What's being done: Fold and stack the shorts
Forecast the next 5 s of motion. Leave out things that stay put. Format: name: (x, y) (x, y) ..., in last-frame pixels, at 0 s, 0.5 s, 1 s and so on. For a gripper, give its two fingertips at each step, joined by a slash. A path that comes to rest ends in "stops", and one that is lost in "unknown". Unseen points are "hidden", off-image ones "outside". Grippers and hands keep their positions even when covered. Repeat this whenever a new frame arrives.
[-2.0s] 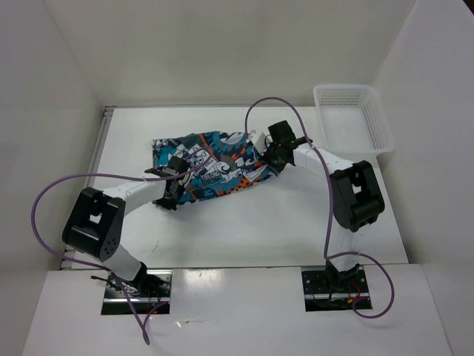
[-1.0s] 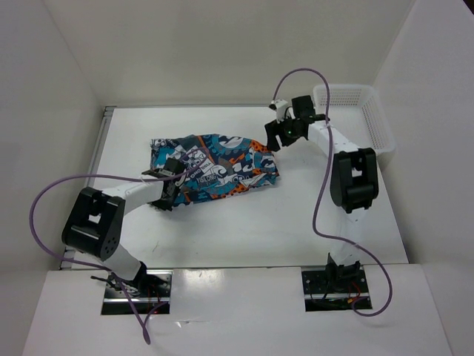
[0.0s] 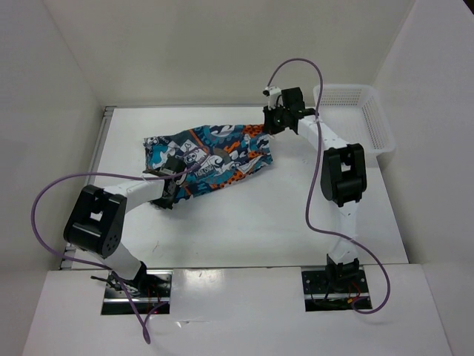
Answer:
colorful patterned shorts: (205, 161) (205, 162) (205, 162) (205, 162) (206, 162) (213, 164) (221, 169) (226, 172) stops
robot's left gripper: (160, 206)/(160, 206) (160, 206)/(160, 206) (168, 198)/(168, 198) (164, 185)/(166, 185) (153, 201)/(154, 201) (155, 178)/(162, 179) (180, 157)/(186, 158) (182, 141)/(191, 143) (169, 137)/(176, 138) (228, 140)/(233, 143) (215, 136)/(220, 138)
robot's right gripper: (264, 131)/(264, 131) (261, 130)/(277, 126) (261, 158)/(278, 154) (259, 161)/(276, 159) (263, 162)/(264, 161) (272, 160)/(272, 160) (289, 175)/(289, 175) (292, 179)/(292, 179) (292, 180)/(292, 180) (292, 180)/(292, 180) (293, 184)/(293, 184)

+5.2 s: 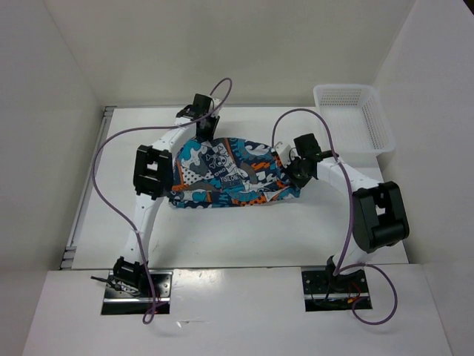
colorful patterned shorts: (227, 174) (228, 176) (237, 172) (257, 161) (266, 155) (262, 154) (257, 153) (251, 152) (251, 152) (250, 151) (248, 149)
robot's left gripper: (208, 138)/(213, 139) (185, 138)/(193, 140) (180, 177)/(187, 179) (211, 170)/(217, 172) (235, 157)/(240, 160) (234, 157)/(239, 159) (228, 156)/(235, 158) (209, 145)/(218, 148) (217, 143)/(232, 148) (226, 160)/(228, 160) (224, 134)/(230, 136)
robot's right gripper: (293, 184)/(293, 184) (295, 179)/(295, 179) (301, 164)/(301, 164) (317, 144)/(317, 144) (301, 121)/(301, 121) (258, 153)/(258, 153) (244, 172)/(247, 164) (224, 154)/(231, 138) (246, 170)/(250, 155) (248, 164)/(248, 164) (250, 174)/(250, 174)

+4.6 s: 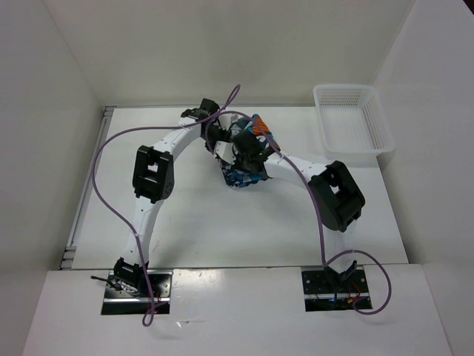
colorful patterned shorts: (250, 151) (247, 148) (247, 150) (247, 150) (245, 151) (239, 151) (236, 152) (231, 156) stops
robot's left gripper: (226, 158)/(228, 159) (222, 131)/(229, 134) (214, 126)/(230, 133) (238, 135)/(245, 139) (221, 140)/(230, 144) (218, 133)/(230, 138) (221, 163)/(231, 168) (213, 168)/(228, 175) (156, 115)/(179, 120) (131, 142)/(155, 143) (122, 144)/(147, 145)
robot's right gripper: (249, 163)/(249, 163) (250, 175)/(250, 175) (251, 147)/(259, 137) (269, 151)/(270, 149) (271, 169)/(272, 169) (267, 172)/(268, 171) (265, 176)/(267, 175) (268, 170)/(270, 168) (305, 110)/(321, 102) (329, 128)/(349, 121) (335, 137)/(358, 131)

